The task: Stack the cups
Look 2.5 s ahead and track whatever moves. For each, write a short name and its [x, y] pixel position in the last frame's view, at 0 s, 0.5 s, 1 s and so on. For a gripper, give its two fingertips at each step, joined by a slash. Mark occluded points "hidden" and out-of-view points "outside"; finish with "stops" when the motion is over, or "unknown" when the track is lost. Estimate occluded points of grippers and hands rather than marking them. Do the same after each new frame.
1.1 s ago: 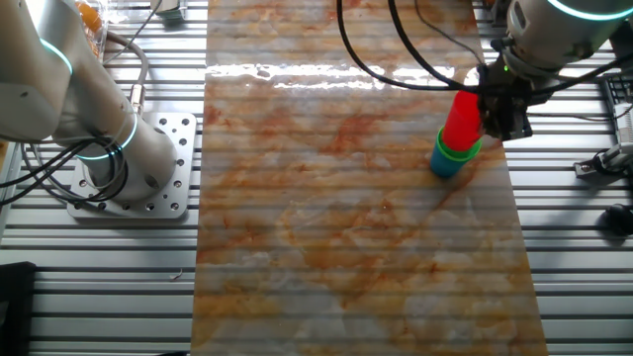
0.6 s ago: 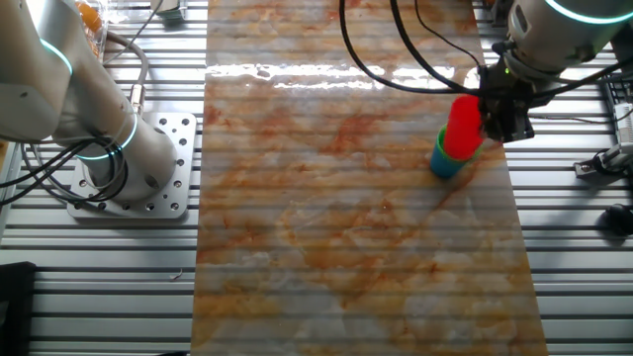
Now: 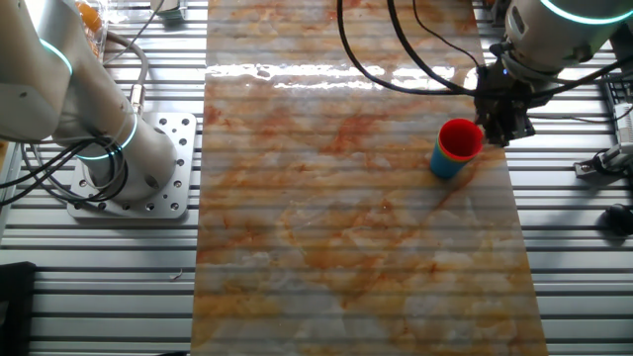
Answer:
gripper: [480, 126]/[484, 137] [478, 110]/[484, 129] [478, 108]/[478, 108] [476, 106]/[476, 106] [455, 107]/[455, 107] [434, 120]/[434, 120]

